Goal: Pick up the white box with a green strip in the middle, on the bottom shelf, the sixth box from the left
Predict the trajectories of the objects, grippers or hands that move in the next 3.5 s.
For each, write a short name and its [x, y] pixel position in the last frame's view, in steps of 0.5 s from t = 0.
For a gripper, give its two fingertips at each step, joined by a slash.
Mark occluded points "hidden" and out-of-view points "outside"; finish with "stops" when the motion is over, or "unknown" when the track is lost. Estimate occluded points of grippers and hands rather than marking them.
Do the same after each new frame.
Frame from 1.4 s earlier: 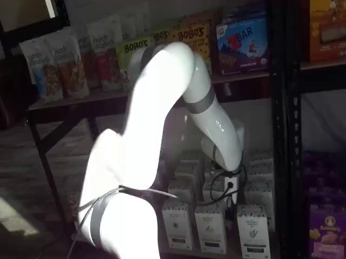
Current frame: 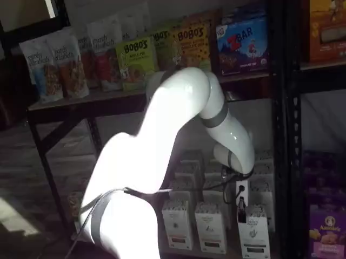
white box with green strip: [254, 234] [254, 234] [254, 234] [253, 234] [252, 236] [248, 237] [238, 237] [232, 237]
gripper: [241, 220]/[242, 202] [244, 224]/[245, 207] [245, 229]/[246, 212] [246, 227]/[246, 214] [246, 227]/[246, 217] [240, 228]/[241, 217] [231, 228]/[232, 217] [219, 224]/[220, 212]

